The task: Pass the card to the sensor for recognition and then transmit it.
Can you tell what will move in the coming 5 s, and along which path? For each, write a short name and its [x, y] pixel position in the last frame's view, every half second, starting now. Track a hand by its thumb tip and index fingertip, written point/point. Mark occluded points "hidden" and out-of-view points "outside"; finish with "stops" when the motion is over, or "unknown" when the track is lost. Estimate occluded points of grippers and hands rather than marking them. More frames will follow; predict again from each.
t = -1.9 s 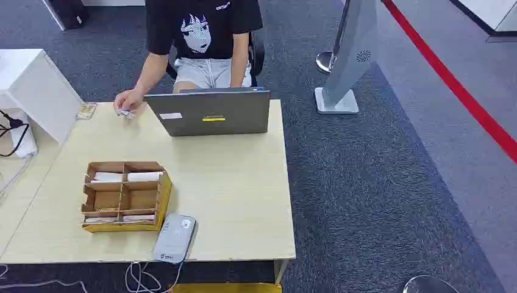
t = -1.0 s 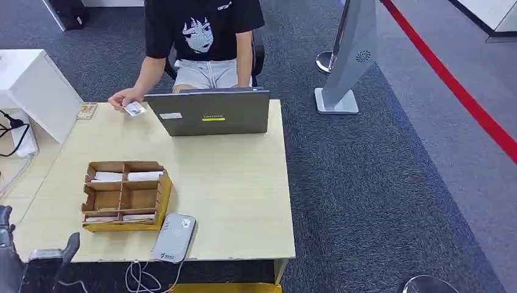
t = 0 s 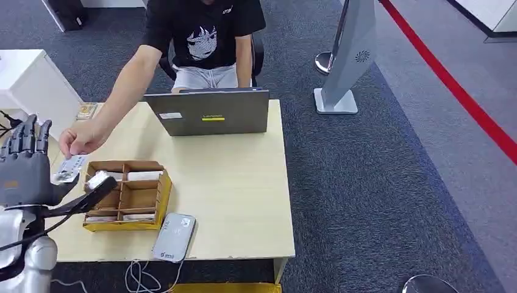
white ID card: [70, 168] [58, 149] [62, 147] [103, 174] [145, 202] [161, 216] [169, 230] [169, 235] [167, 237] [166, 237] [156, 217]
robot hand: [77, 177]/[49, 121] [56, 154]/[50, 125] [57, 150]/[55, 141] [99, 174]/[92, 168] [142, 197]/[129, 194] [158, 209]/[144, 208] [168, 224]/[157, 222] [169, 230]/[158, 227] [167, 233]/[157, 230] [165, 232]/[155, 230] [155, 216]/[146, 211]
human hand on the left: [74, 152]/[67, 157] [61, 140]/[54, 142] [58, 135]/[51, 132] [72, 123]/[65, 122] [85, 110]/[80, 111] [126, 113]/[119, 114] [134, 114]/[127, 114] stops

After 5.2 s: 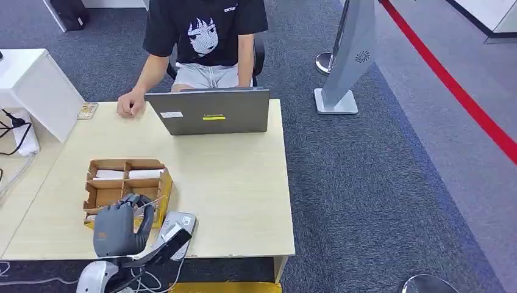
white ID card: [149, 204] [116, 186] [88, 172] [79, 167] [92, 144] [120, 113] stops
grey laptop: [208, 112] [208, 112] [208, 112] [208, 112] [208, 112] [208, 112] [208, 112] [229, 107] stops
robot hand: [149, 206]/[140, 199] [117, 188]/[109, 181] [91, 174]/[83, 166] [83, 168]/[75, 160] [81, 168]/[57, 144] [86, 174]/[35, 125] [125, 197]/[111, 145] [131, 214]/[128, 164] [128, 234]/[129, 185] [126, 245]/[130, 198] [126, 233]/[128, 186]
human hand on the left: [134, 113]/[127, 113] [128, 143]/[111, 144] [125, 168]/[98, 168] [121, 162]/[91, 161] [121, 137]/[99, 139] [128, 103]/[122, 108] [177, 87]/[167, 96] [178, 91]/[172, 115] [175, 105]/[185, 125] [165, 108]/[172, 127] [163, 108]/[165, 119]
human hand on the right: outside outside outside outside outside outside [235, 84]/[245, 89] [256, 82]/[258, 88] stops

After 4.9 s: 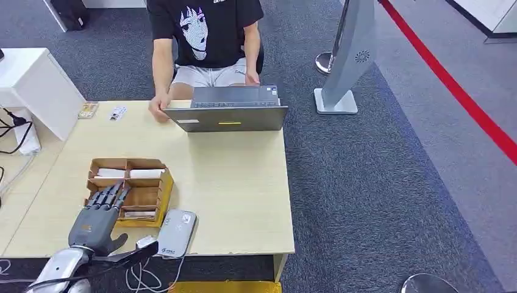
thin key card: hidden hidden hidden hidden hidden hidden hidden [132, 212] [129, 201] [117, 186] [100, 171]
robot hand: [125, 236]/[128, 189] [129, 227]/[129, 180] [130, 239]/[132, 193] [128, 238]/[128, 193] [132, 233]/[133, 185] [133, 233]/[134, 186] [140, 232]/[141, 187] [135, 216]/[136, 206] [135, 204]/[131, 193] [119, 189]/[115, 180] [101, 175]/[97, 166]
human hand on the left: [163, 108]/[166, 119] [163, 108]/[165, 119] [163, 108]/[166, 119] [163, 108]/[166, 119] [162, 108]/[165, 119] [161, 121]/[145, 124] [153, 151]/[138, 161] [152, 151]/[137, 162] [153, 149]/[137, 161] [115, 159]/[123, 166] [99, 164]/[111, 171]
human hand on the right: [257, 83]/[252, 89] [257, 84]/[262, 89] [256, 86]/[261, 91] [254, 86]/[259, 91] [254, 86]/[259, 91] [253, 86]/[258, 91] [250, 85]/[255, 91] [241, 84]/[245, 91] stops

